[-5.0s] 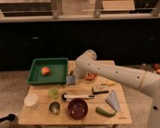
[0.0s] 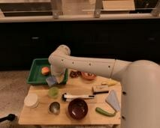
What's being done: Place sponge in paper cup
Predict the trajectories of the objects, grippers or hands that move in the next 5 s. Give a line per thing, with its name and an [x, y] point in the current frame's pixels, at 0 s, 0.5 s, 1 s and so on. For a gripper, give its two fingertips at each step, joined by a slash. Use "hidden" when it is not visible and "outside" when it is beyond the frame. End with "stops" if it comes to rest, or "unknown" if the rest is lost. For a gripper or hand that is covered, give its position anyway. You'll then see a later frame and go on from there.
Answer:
blue sponge: [52, 81] [50, 83] [48, 84] [46, 86] [44, 87] [42, 89] [40, 90] [38, 92] [36, 93] [34, 95] [32, 96]
robot's right gripper: [56, 80]/[55, 79] [54, 81]/[53, 79] [50, 81]/[49, 80] [45, 82]/[44, 81] [44, 83]/[42, 83] [42, 85]/[40, 84] [39, 87]/[38, 87] [38, 89]/[36, 89] [36, 91]/[34, 90] [35, 92]/[33, 92] [34, 93]/[32, 93]

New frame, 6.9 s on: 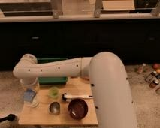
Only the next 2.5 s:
blue sponge: [30, 95] [27, 96] [26, 97] [26, 98] [26, 98] [28, 99]
robot's right gripper: [30, 93]/[29, 93] [29, 94]/[28, 94] [28, 96]/[26, 95] [29, 97]/[26, 97] [35, 99]/[20, 96] [37, 99]/[17, 96]

